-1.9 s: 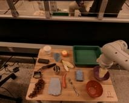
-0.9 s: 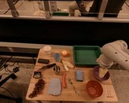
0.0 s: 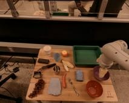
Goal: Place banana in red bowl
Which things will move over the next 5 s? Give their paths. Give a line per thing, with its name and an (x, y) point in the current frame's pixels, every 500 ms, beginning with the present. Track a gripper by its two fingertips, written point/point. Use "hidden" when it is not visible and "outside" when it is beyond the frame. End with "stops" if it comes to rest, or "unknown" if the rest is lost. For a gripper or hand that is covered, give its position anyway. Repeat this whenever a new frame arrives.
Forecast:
robot's right gripper: (101, 75)/(97, 61) (101, 75)/(97, 61) (99, 75)/(95, 60) (96, 74)/(92, 60) (89, 70)/(85, 57) (84, 69)/(80, 57) (83, 69)/(79, 57) (84, 70)/(81, 58) (76, 69)/(73, 56) (72, 67)/(69, 55) (71, 68)/(68, 57)

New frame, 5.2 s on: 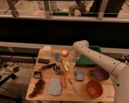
robot's right gripper: (70, 68)/(67, 57) (68, 69)/(65, 58) (67, 70)/(65, 59) (67, 70)/(64, 60) (67, 70)/(64, 60) (67, 69)/(65, 59) (68, 69)/(66, 59) (68, 69)/(66, 59) (68, 67)/(67, 62) (67, 64)/(67, 64) (70, 61)/(70, 61)

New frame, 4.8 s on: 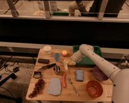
yellow banana: (68, 64) (70, 62) (69, 66) (69, 65) (69, 65) (71, 68) (76, 73) (83, 77) (87, 82) (87, 84) (88, 85)
robot's right gripper: (69, 63)/(69, 62) (71, 61)/(71, 60) (70, 65)/(70, 65) (71, 64)/(70, 63) (70, 64)/(70, 63) (72, 66)/(72, 65) (79, 72)/(79, 71) (85, 75)/(85, 74) (90, 79)/(90, 78) (90, 84)/(90, 83) (92, 83)/(92, 82)

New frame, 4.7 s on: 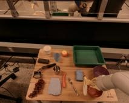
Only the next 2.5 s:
yellow banana: (87, 85) (89, 85) (90, 85) stops
robot's right gripper: (91, 83)/(91, 82) (92, 83)/(92, 82) (94, 84)/(94, 83) (95, 84)/(95, 83) (95, 85)/(95, 83) (94, 91)/(95, 77)

